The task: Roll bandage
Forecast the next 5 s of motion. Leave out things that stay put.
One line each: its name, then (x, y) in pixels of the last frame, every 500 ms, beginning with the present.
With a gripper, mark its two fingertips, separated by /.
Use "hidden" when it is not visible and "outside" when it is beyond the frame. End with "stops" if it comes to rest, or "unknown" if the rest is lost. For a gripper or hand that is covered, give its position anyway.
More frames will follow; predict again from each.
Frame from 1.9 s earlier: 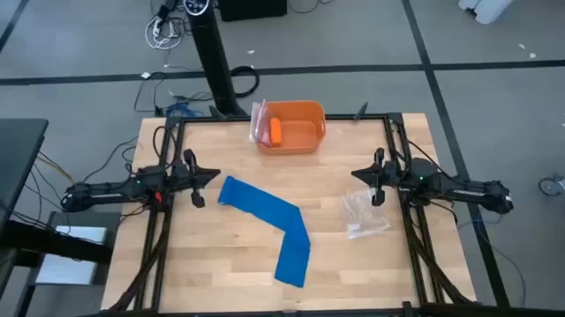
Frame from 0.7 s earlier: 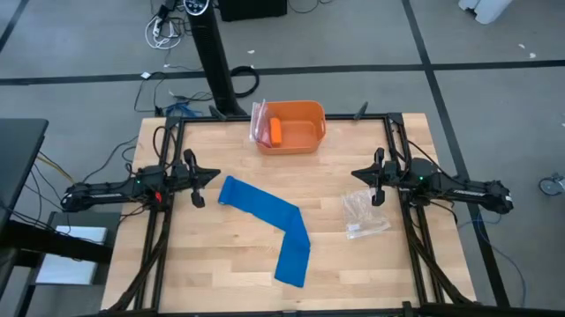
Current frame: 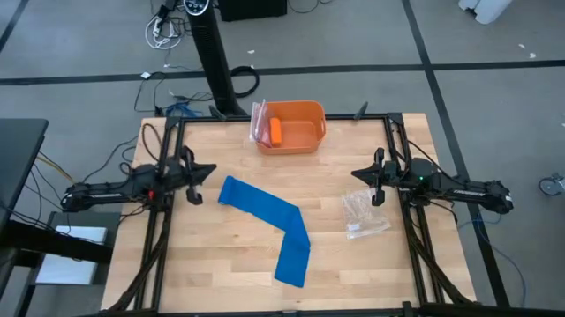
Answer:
robot's left gripper: (217, 166)/(217, 167) (221, 187)/(221, 188) (238, 211)/(237, 213) (263, 243)/(262, 245) (269, 271)/(266, 277) (280, 272)/(277, 277) (277, 272)/(275, 275) (280, 273)/(280, 273) (307, 261)/(307, 261) (325, 240)/(325, 240) (322, 238)/(321, 240)

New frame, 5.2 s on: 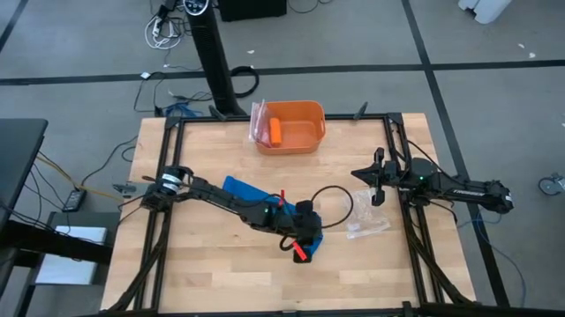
robot's left gripper: (322, 233)/(322, 239) (319, 237)/(320, 246) (320, 244)/(320, 252) (324, 232)/(325, 241) (321, 231)/(324, 239) (322, 235)/(324, 243) (322, 239)/(322, 239) (333, 243)/(333, 243) (319, 238)/(319, 238) (302, 233)/(302, 233) (275, 214)/(275, 214)
robot's right gripper: (352, 172)/(352, 172) (352, 172)/(352, 172) (352, 171)/(352, 170) (355, 167)/(355, 167) (355, 167)/(355, 167) (355, 167)/(355, 167) (355, 167)/(355, 167) (356, 166)/(356, 166) (352, 180)/(352, 179) (342, 206)/(342, 204) (327, 234)/(325, 229)

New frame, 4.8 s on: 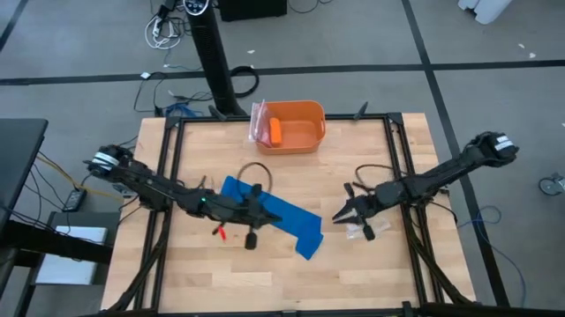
blue bandage: (278, 216) (278, 216) (278, 216) (280, 217) (287, 220) (292, 222) stops
robot's left gripper: (282, 220)/(282, 220) (272, 211)/(272, 211) (271, 212)/(271, 212) (270, 212)/(270, 212) (270, 215)/(270, 215) (271, 216)/(271, 216) (271, 217)/(271, 218) (252, 217)/(252, 217) (220, 213)/(220, 213) (214, 206)/(218, 210) (214, 198)/(220, 204)
robot's right gripper: (333, 224)/(332, 220) (324, 241)/(321, 236) (322, 238)/(320, 234) (332, 243)/(332, 243) (350, 249)/(350, 249) (363, 260)/(363, 259) (371, 270)/(368, 260) (355, 260)/(352, 252) (323, 249)/(321, 243) (308, 236)/(306, 229) (304, 228)/(302, 221)

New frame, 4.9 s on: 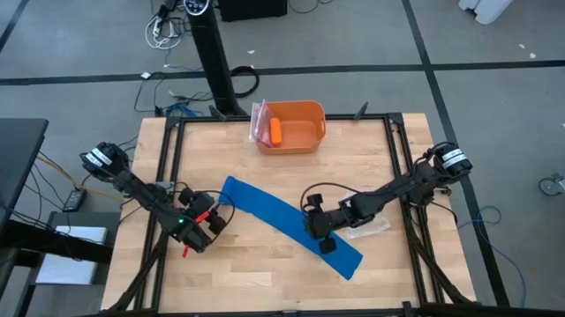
robot's left gripper: (214, 199)/(220, 205) (216, 195)/(222, 200) (220, 184)/(221, 184) (231, 178)/(231, 178) (235, 181)/(235, 181) (237, 207)/(237, 207) (230, 217)/(230, 217) (226, 217)/(228, 217) (222, 211)/(229, 212) (224, 207)/(231, 208) (224, 204)/(230, 203)
robot's right gripper: (304, 230)/(302, 223) (300, 223)/(298, 215) (294, 217)/(293, 210) (292, 203)/(292, 195) (298, 193)/(299, 186) (301, 200)/(301, 192) stops

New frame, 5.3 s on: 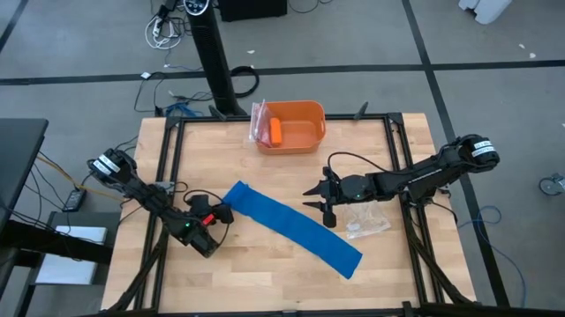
blue bandage: (295, 226) (294, 226) (294, 225) (295, 223) (301, 227) (307, 231) stops
robot's left gripper: (225, 204)/(231, 204) (222, 198)/(229, 198) (223, 196)/(227, 197) (236, 190)/(237, 191) (249, 198)/(249, 199) (270, 207)/(270, 207) stops
robot's right gripper: (303, 203)/(303, 194) (303, 204)/(303, 195) (303, 205)/(303, 197) (299, 203)/(299, 195) (293, 192)/(291, 184) (294, 195)/(291, 187) (299, 196)/(296, 189) stops

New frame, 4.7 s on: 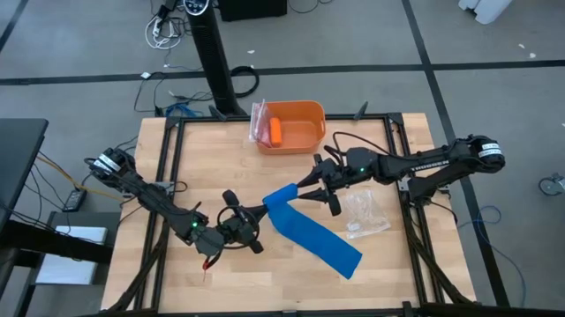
robot's left gripper: (270, 204)/(270, 205) (269, 204)/(270, 204) (270, 203)/(270, 203) (271, 199)/(271, 200) (265, 200)/(267, 204) (270, 180)/(272, 184) (269, 178)/(269, 179) (265, 169)/(265, 173) (271, 165)/(271, 174) (274, 166)/(274, 174) (275, 166)/(275, 174)
robot's right gripper: (299, 198)/(296, 188) (298, 196)/(295, 186) (299, 198)/(295, 188) (296, 193)/(296, 190) (300, 190)/(300, 189) (305, 174)/(305, 174) (314, 169)/(314, 169) (305, 172)/(305, 171) stops

